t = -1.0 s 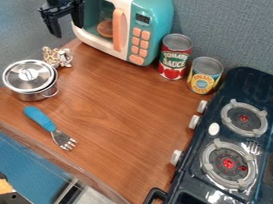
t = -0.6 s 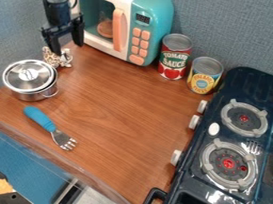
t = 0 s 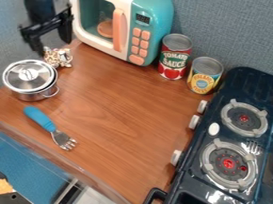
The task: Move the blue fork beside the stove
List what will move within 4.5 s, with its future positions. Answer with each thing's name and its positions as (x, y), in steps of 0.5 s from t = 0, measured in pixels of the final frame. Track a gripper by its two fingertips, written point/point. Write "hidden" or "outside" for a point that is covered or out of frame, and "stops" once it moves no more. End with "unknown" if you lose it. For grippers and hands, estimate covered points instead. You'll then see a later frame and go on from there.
blue-handled fork: (49, 128) (49, 128) (49, 128) (48, 129) (47, 130) (53, 127) (90, 109) (136, 106) (151, 116) (152, 124)
black robot gripper: (42, 55)/(68, 43) (18, 107)/(51, 91) (13, 127)/(44, 111) (20, 128)/(50, 114) (25, 128)/(50, 117) (36, 124)/(51, 116) (73, 102)/(89, 95) (121, 97)/(138, 93) (140, 105)/(156, 104) (139, 113)/(157, 111)

